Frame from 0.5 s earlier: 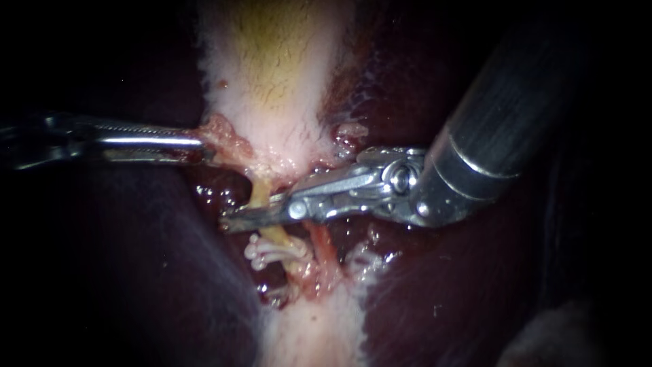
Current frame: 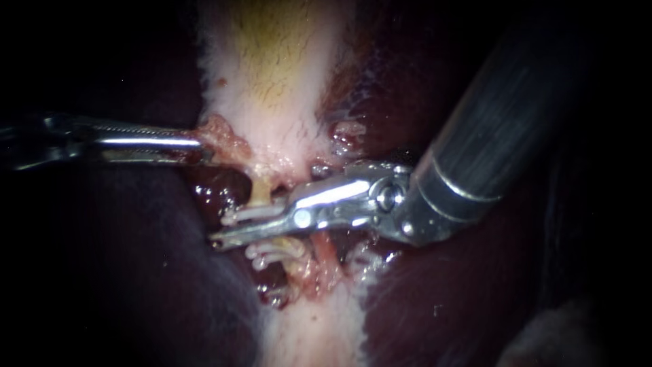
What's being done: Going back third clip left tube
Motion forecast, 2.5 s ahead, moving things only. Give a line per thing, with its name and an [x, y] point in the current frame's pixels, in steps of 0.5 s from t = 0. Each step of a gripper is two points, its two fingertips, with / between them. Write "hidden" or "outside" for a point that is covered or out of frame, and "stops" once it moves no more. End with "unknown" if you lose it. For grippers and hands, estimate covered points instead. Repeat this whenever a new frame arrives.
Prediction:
white surgical clip: [254, 214] [271, 195] [268, 196] stops
right gripper: [224, 214]/[211, 242] [246, 191]/[231, 222] [290, 182]/[281, 222] [335, 174]/[331, 221] [367, 171]/[368, 226] [387, 171]/[390, 231]

